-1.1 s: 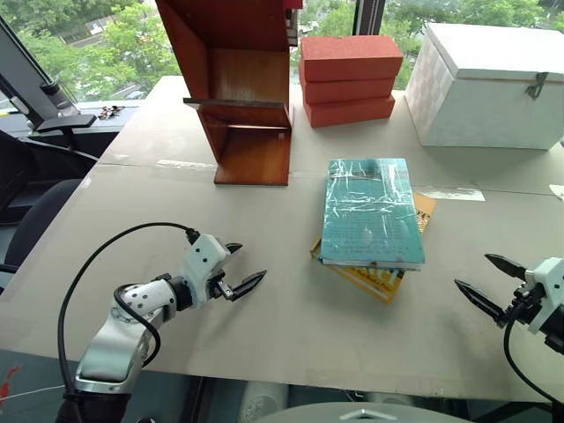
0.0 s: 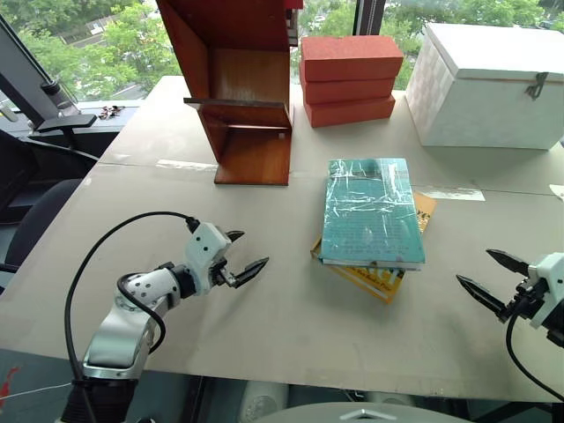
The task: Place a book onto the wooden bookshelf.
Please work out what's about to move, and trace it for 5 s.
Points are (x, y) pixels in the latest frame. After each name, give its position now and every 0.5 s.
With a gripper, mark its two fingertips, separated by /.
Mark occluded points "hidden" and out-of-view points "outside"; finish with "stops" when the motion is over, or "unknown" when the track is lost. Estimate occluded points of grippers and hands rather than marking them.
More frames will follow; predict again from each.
teal plastic-wrapped book: (370, 211) (367, 210) (354, 210) (348, 209) (345, 209) (349, 209) (352, 200) (342, 137) (331, 73) (268, 91) (257, 93)
left gripper: (245, 233)/(270, 257) (248, 215)/(265, 251) (248, 204)/(262, 241) (267, 212)/(281, 242) (289, 220)/(304, 241) (324, 230)/(331, 222) (330, 223)/(336, 216) (313, 150)/(316, 152) (292, 69)/(294, 81) (237, 80)/(236, 94) (219, 77)/(220, 100)
right gripper: (486, 250)/(456, 275) (447, 202)/(444, 205) (401, 210)/(398, 214) (427, 216)/(421, 225) (463, 223)/(453, 238) (482, 223)/(465, 264) (488, 215)/(471, 257) (495, 166)/(478, 204) (503, 111)/(488, 143) (498, 102)/(485, 132) (499, 106)/(484, 136)

